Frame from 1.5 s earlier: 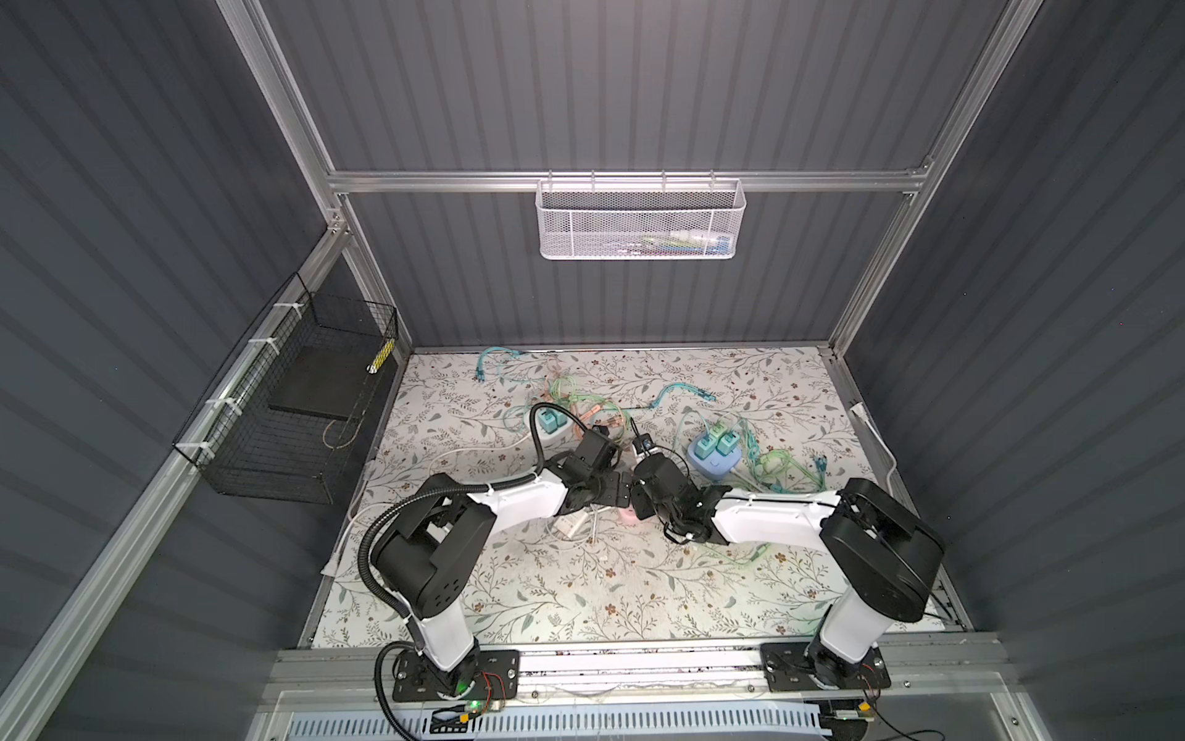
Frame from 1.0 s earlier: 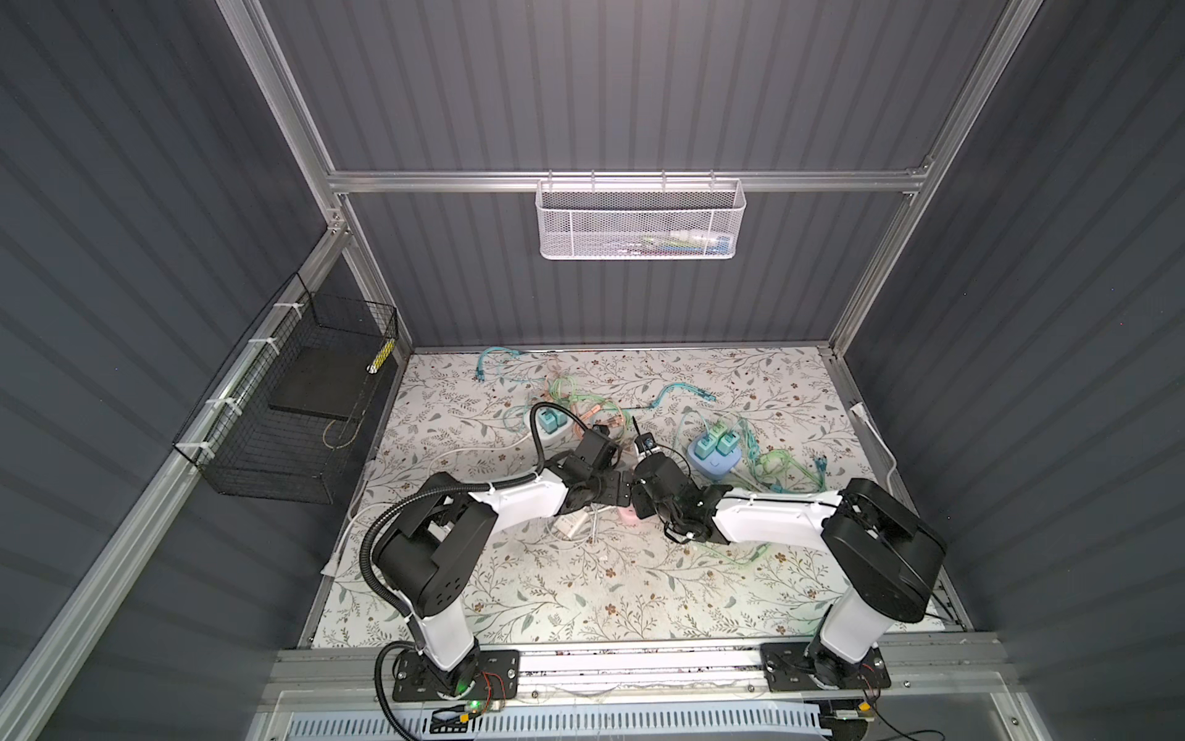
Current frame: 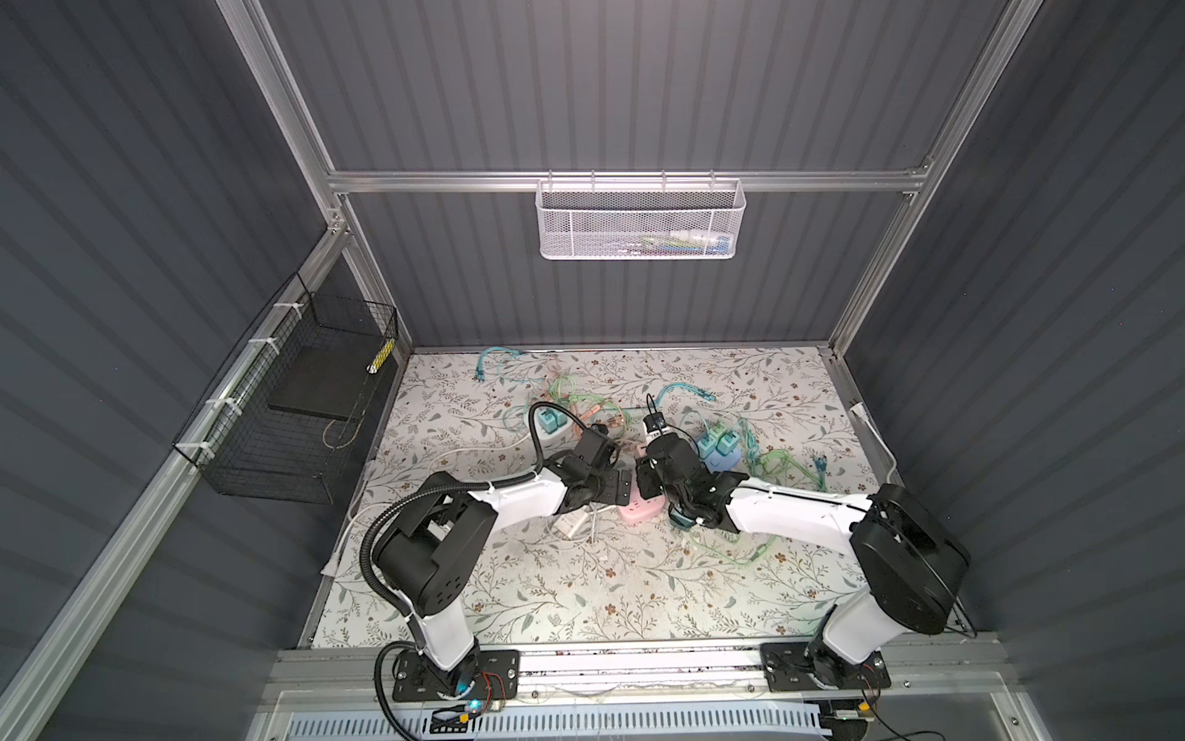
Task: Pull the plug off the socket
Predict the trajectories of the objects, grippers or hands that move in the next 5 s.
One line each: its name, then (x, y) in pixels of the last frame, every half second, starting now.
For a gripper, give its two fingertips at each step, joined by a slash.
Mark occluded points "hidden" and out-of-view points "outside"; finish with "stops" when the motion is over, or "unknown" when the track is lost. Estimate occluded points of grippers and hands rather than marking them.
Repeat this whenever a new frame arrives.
left gripper: (628, 502)/(629, 474) (626, 509)/(630, 481) (625, 516)/(631, 488) (621, 519)/(629, 491) (615, 520)/(624, 490) (611, 517)/(619, 485) (611, 517)/(620, 485) (611, 516)/(620, 485) (607, 512)/(614, 480) (593, 495)/(599, 465) (578, 477)/(581, 449)
right gripper: (644, 495)/(639, 474) (653, 496)/(647, 476) (661, 498)/(656, 477) (664, 501)/(658, 480) (664, 504)/(658, 484) (668, 505)/(663, 485) (668, 502)/(663, 481) (669, 500)/(663, 477) (671, 495)/(665, 468) (659, 484)/(651, 458) (648, 472)/(635, 448)

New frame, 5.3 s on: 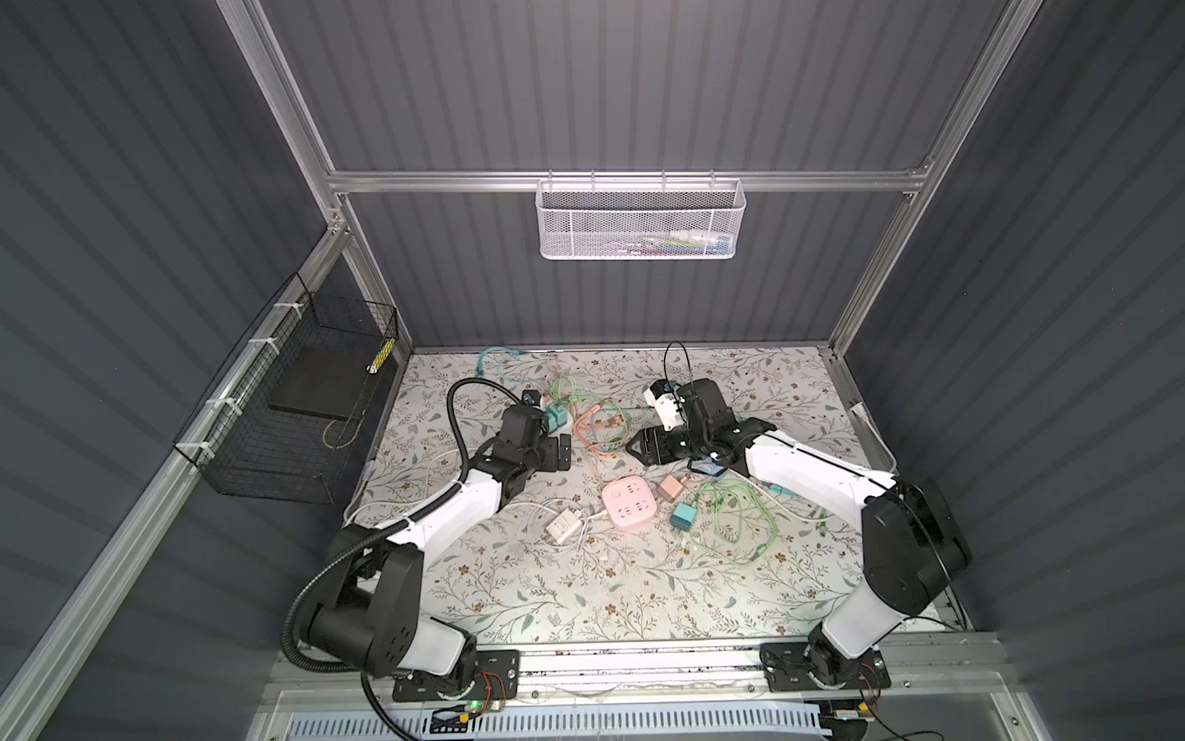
white power socket: (554, 428) (558, 426) (561, 426) (567, 429) (570, 435) (574, 445) (575, 454) (574, 462) stops
teal plug: (559, 419) (561, 417) (565, 417) (572, 420) (575, 426) (578, 436) (580, 446) (579, 452) stops
left gripper: (568, 467)/(570, 439) (570, 457)/(574, 431) (570, 451)/(578, 429) (572, 453)/(581, 432) (567, 458)/(578, 438) (566, 468)/(578, 448) (565, 479)/(578, 458) stops
right gripper: (641, 465)/(626, 443) (635, 459)/(621, 439) (638, 458)/(623, 439) (638, 457)/(623, 438) (628, 449)/(613, 432) (617, 445)/(602, 429) (606, 449)/(593, 434) (598, 454)/(587, 439) stops

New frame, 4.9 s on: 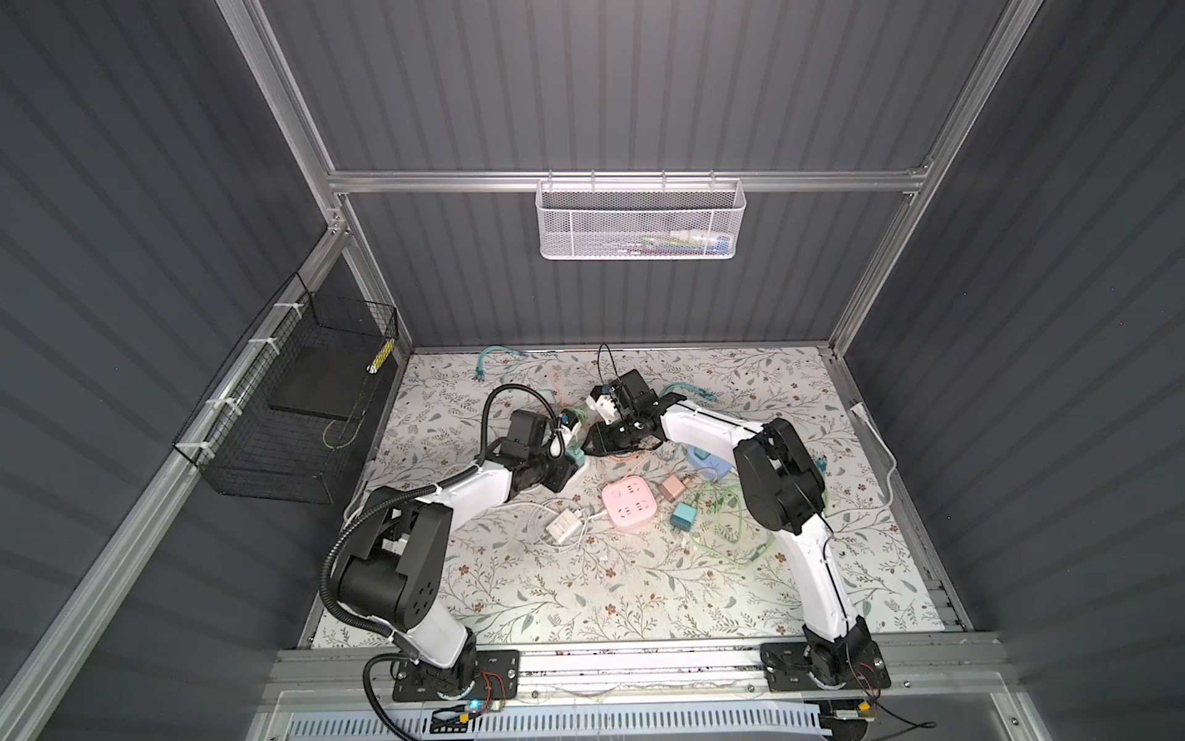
left gripper: (561, 489)/(574, 467) (564, 488)/(578, 465) (567, 483)/(582, 462) (574, 482)/(589, 460) (572, 478)/(587, 457) (571, 478)/(586, 457) (571, 475)/(586, 454) (569, 469)/(583, 448) (559, 468)/(570, 446) (543, 469)/(551, 446) (537, 475)/(546, 456)

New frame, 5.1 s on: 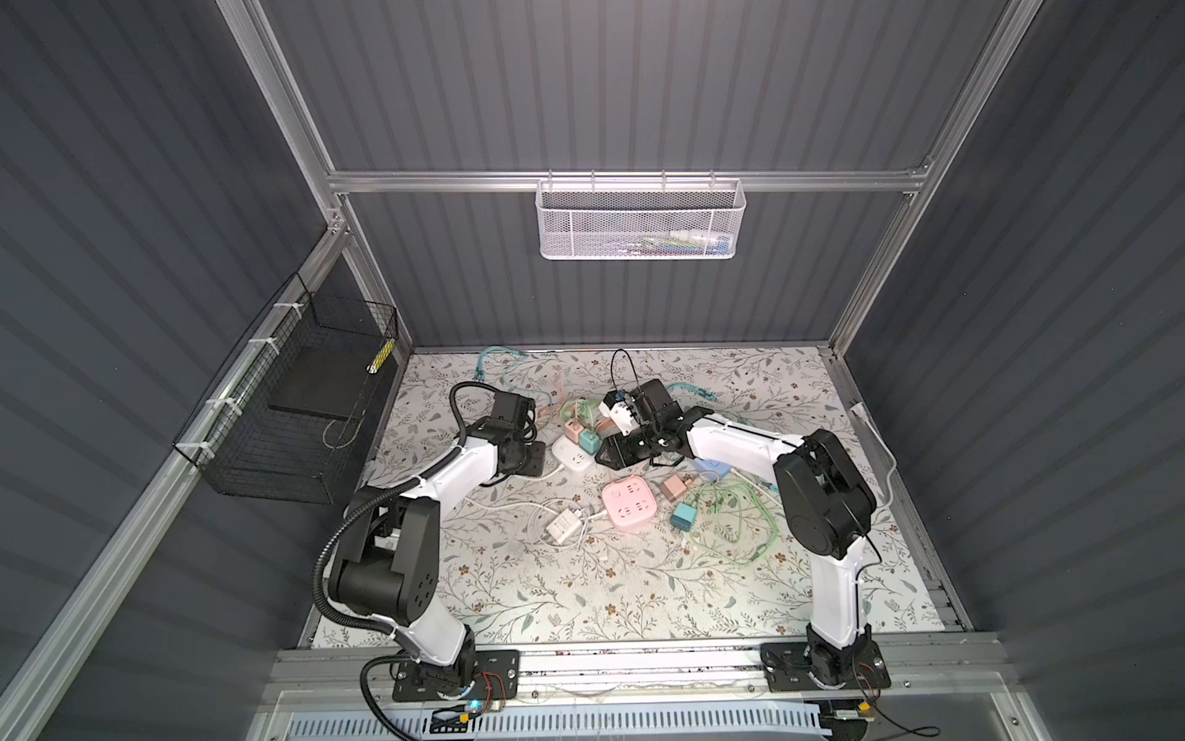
pink plug: (574, 432) (574, 432) (574, 432) (574, 432) (574, 432) (572, 430) (559, 421) (548, 417) (546, 417) (550, 418) (567, 427)
left gripper: (535, 476)/(544, 458) (524, 480)/(542, 472) (540, 485)/(553, 469) (556, 490)/(563, 466) (558, 494)/(565, 468) (556, 496)/(563, 471) (559, 498)/(567, 472) (554, 498)/(559, 469) (556, 486)/(558, 455) (558, 481)/(560, 450) (561, 471)/(565, 440)
right gripper: (611, 471)/(596, 454) (613, 471)/(598, 454) (616, 470)/(600, 453) (618, 468)/(601, 451) (600, 471)/(582, 455) (580, 480)/(563, 467) (563, 476)/(552, 461) (565, 482)/(554, 463) (565, 485)/(558, 460) (570, 480)/(564, 454) (598, 471)/(586, 446)

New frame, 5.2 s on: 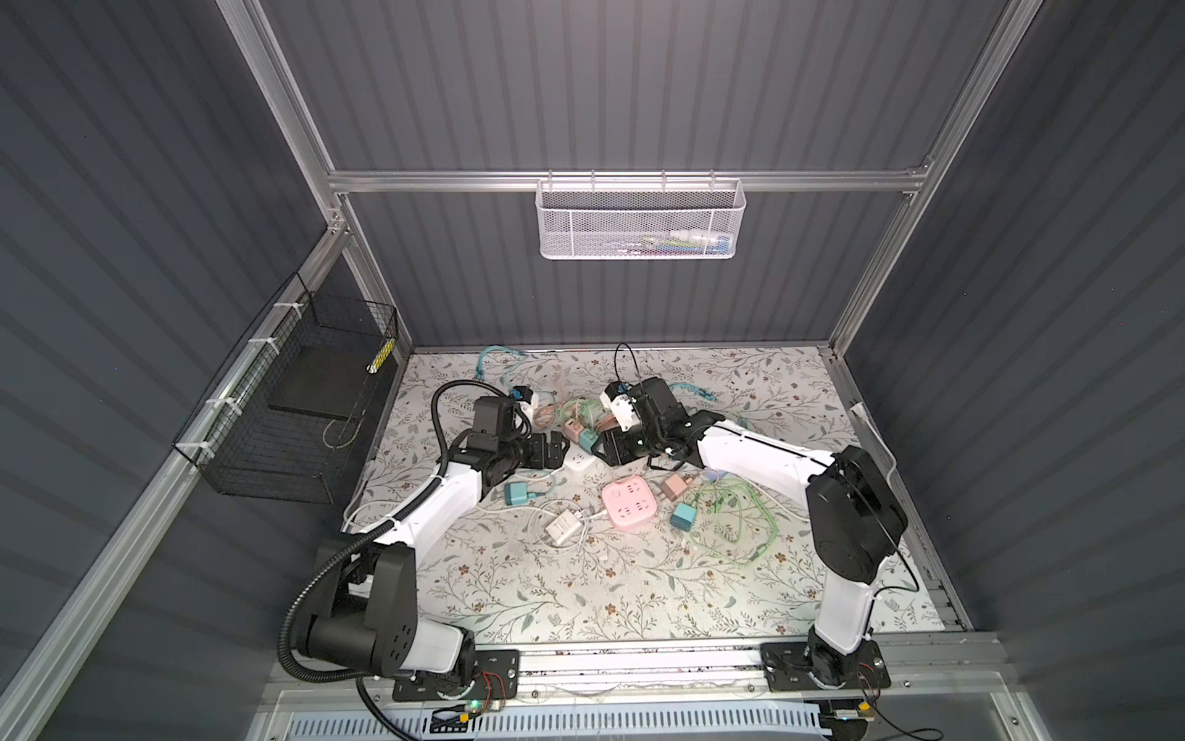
teal plug: (589, 441) (589, 441) (589, 441) hidden hidden (599, 422) (618, 431) (622, 439) stops
right gripper: (609, 467)/(594, 443) (607, 467)/(593, 445) (596, 462)/(581, 439) (597, 463)/(582, 441) (598, 458)/(584, 436) (608, 442)/(592, 422) (626, 447)/(611, 427) (629, 452)/(617, 433) (630, 448)/(618, 430) stops

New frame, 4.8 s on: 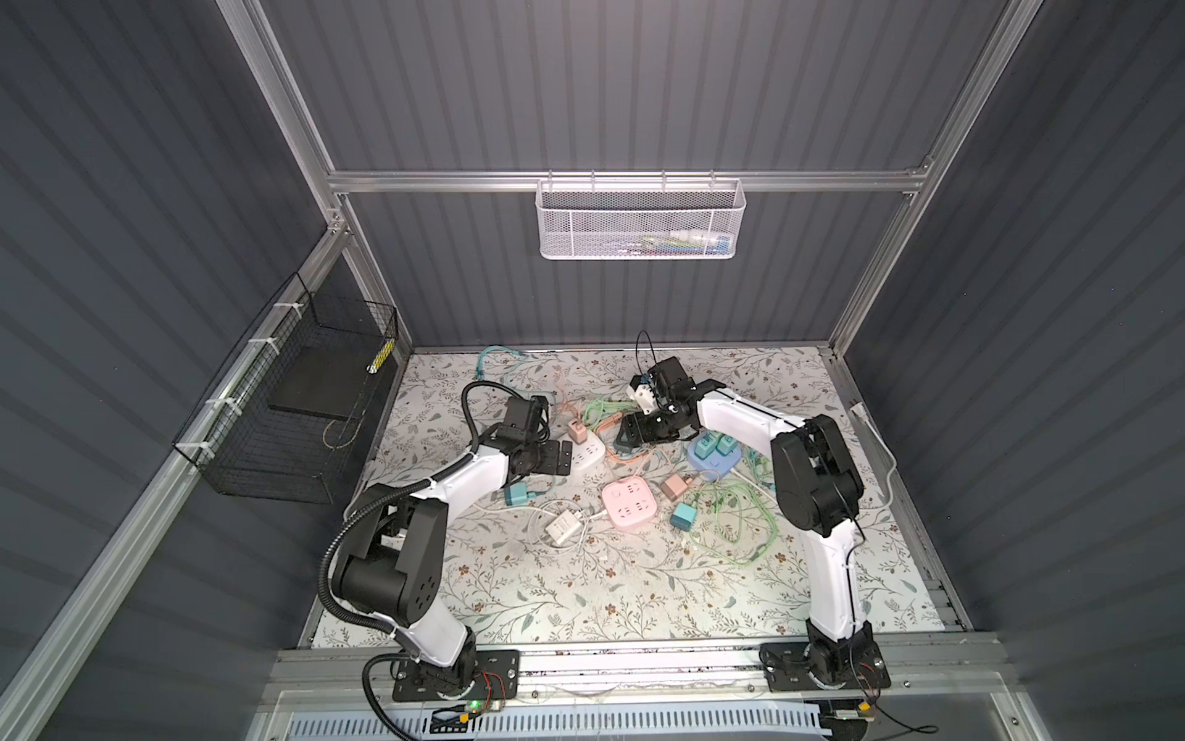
right gripper: (628, 448)/(617, 428) (628, 429)/(615, 408) (607, 448)/(592, 422) (594, 461)/(581, 436) stops

